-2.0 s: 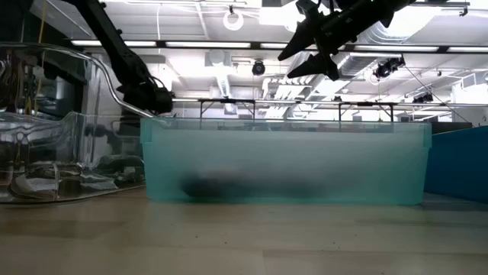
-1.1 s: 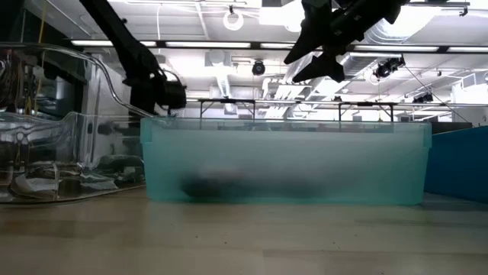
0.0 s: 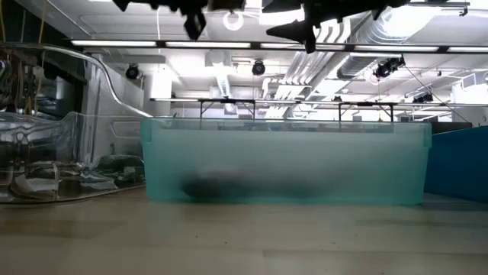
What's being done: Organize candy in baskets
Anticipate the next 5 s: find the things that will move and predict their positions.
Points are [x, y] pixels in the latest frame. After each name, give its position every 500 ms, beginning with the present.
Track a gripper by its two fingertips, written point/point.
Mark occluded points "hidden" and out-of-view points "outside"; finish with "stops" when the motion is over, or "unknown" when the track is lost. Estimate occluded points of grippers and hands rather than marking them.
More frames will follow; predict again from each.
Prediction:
flat dark candy bar: [226, 5] hidden [162, 6] [65, 80] [26, 142] [8, 173] [6, 177] stops
robot's left gripper: [225, 3]/[225, 3] outside outside [56, 66]/[56, 66] [16, 149]/[16, 149] [1, 169]/outside [51, 121]/[32, 104] [185, 46]/[189, 36] [177, 57]/[181, 50] [171, 63]/[176, 57] [171, 63]/[176, 57]
robot's right gripper: [263, 13]/[267, 32] [262, 9]/[266, 28] [263, 12]/[266, 29] [265, 24]/[269, 39] [268, 33]/[273, 47] [268, 33]/[273, 47] [268, 22]/[272, 37] [279, 34]/[286, 49] [372, 145]/[392, 146] [395, 163]/[417, 160] [399, 180]/[418, 176]

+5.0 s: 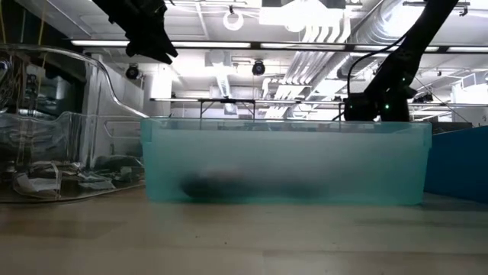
brown wrapped candy bar: hidden hidden hidden hidden hidden hidden hidden [284, 32] [315, 32] [335, 67] [335, 126]
robot's right gripper: [399, 180]/[418, 176] [403, 161]/[404, 161] [384, 158]/[386, 159] [371, 155]/[387, 157] [344, 160]/[364, 166] [349, 168]/[362, 171] [315, 127]/[315, 127] [269, 53]/[269, 53] outside [317, 89]/[317, 89] [330, 172]/[330, 172]

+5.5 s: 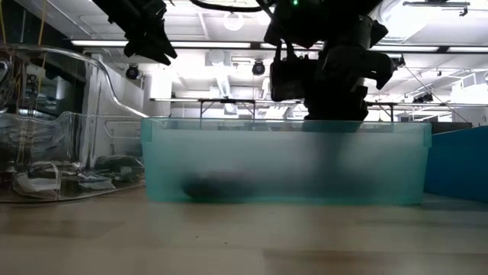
small silvery wrapped candy: hidden hidden hidden hidden hidden hidden [262, 20] [255, 16] [246, 12] [237, 8] [219, 17]
robot's left gripper: [170, 64]/[175, 58] [170, 64]/[175, 58] [169, 64]/[175, 58] [166, 66]/[173, 61] [169, 65]/[176, 59] [205, 66]/[210, 57] [220, 23]/[223, 10] [236, 16]/[238, 1] [236, 18]/[238, 4] [236, 13]/outside [237, 6]/[237, 1]
robot's right gripper: [327, 177]/[326, 178] [340, 113]/[323, 130] [351, 108]/[359, 112] [382, 163]/[406, 164] [378, 180]/[400, 180] [374, 166]/[376, 167] [277, 39]/[277, 39] [237, 20]/[237, 20] [234, 13]/[234, 13] [234, 5]/[234, 5] [234, 6]/[234, 6]

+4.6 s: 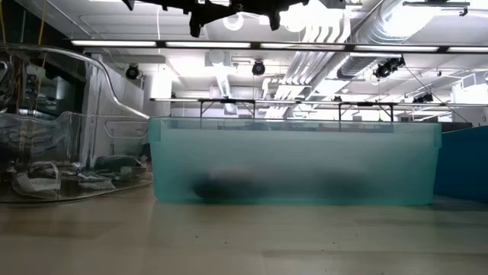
small silvery wrapped candy: [236, 7] [215, 20] [181, 33] [92, 60] [36, 118] [72, 160] [77, 176] [77, 175] [72, 173] stops
robot's left gripper: [236, 13]/outside [237, 4]/[237, 3] [191, 37]/[191, 37] [114, 48]/[114, 48] [79, 128]/[79, 128] [97, 150]/[97, 150] [107, 168]/[107, 168] [71, 169]/[71, 169] [80, 172]/[77, 172] [89, 142]/[72, 132] [171, 54]/[176, 45]
robot's right gripper: [234, 5]/[234, 5] [234, 6]/[235, 8] [268, 28]/[277, 34] [281, 49]/[291, 57] [280, 49]/[289, 55] [282, 51]/[291, 57] [281, 50]/[290, 57] [281, 50]/[291, 57] [281, 50]/[291, 57] [281, 50]/[291, 57] [302, 64]/[309, 71]

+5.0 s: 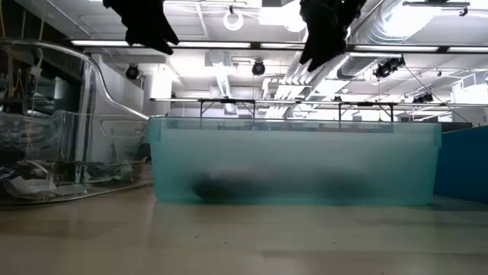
robot's left gripper: [171, 54]/[176, 45] [164, 93]/[171, 81] [160, 98]/[166, 87] [158, 99]/[164, 89] [157, 100]/[164, 89] [157, 100]/[163, 90] [165, 93]/[171, 83] [169, 90]/[176, 78] [168, 90]/[175, 79] [167, 91]/[175, 81] [182, 74]/[189, 62]
robot's right gripper: [302, 64]/[309, 71] [352, 125]/[371, 124] [383, 159]/[405, 158] [382, 168]/[399, 167] [389, 177]/[391, 177] [356, 172]/[356, 172] [331, 106]/[331, 106] [334, 137]/[346, 140] [338, 174]/[363, 177] [353, 177]/[356, 178] [298, 92]/[299, 92]

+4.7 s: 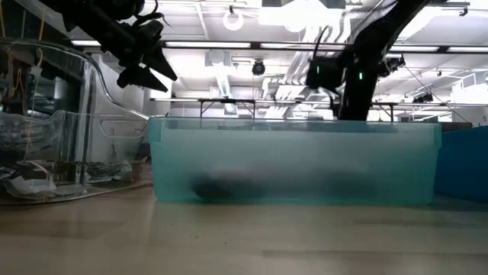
slim dark wrapped candy: hidden [281, 54] [261, 35] [240, 15] [231, 12] [221, 15] [183, 24] [121, 31] [99, 71] [96, 112] [94, 153]
robot's left gripper: [167, 91]/[175, 81] [199, 52]/[205, 38] [229, 27]/[232, 12] [232, 21]/[234, 4] [233, 19]/outside [233, 16]/[233, 14] [190, 42]/[190, 42] [109, 44]/[109, 44] [67, 108]/[66, 107] [74, 115]/[72, 101] [139, 88]/[145, 69]
robot's right gripper: [341, 164]/[344, 164] [281, 53]/[281, 54] [239, 5]/[239, 6] outside outside outside [260, 13]/[270, 22] [279, 44]/[290, 48] [284, 52]/[295, 56] [289, 58]/[299, 62] [326, 103]/[343, 106]

